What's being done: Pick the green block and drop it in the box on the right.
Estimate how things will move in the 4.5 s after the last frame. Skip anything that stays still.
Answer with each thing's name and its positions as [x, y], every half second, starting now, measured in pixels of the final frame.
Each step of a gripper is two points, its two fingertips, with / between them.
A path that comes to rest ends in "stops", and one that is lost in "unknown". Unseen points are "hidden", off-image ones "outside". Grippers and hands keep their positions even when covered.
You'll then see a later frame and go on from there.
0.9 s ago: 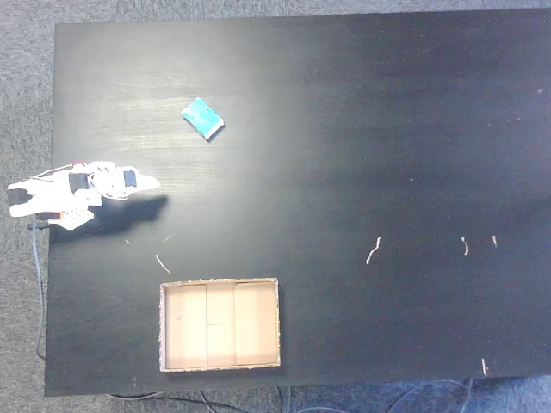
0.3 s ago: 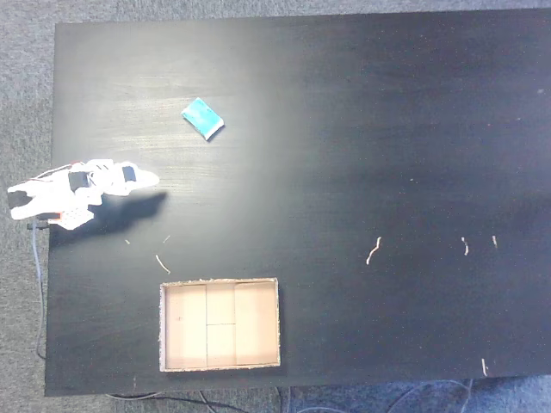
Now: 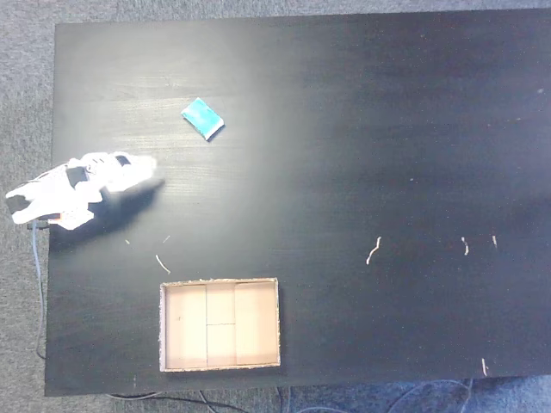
blue-green block: [203, 119] [203, 119] [203, 119] [203, 119] [174, 211] [200, 321] [209, 334] [213, 339] stops
gripper: [154, 169]/[156, 165] [175, 128]/[195, 105] [189, 130]/[209, 108] [193, 128]/[203, 116] [173, 210]/[182, 202] [197, 316]/[210, 319] [201, 332]/[217, 336] [175, 261]/[189, 266] [168, 193]/[168, 193] [161, 185]/[161, 185]

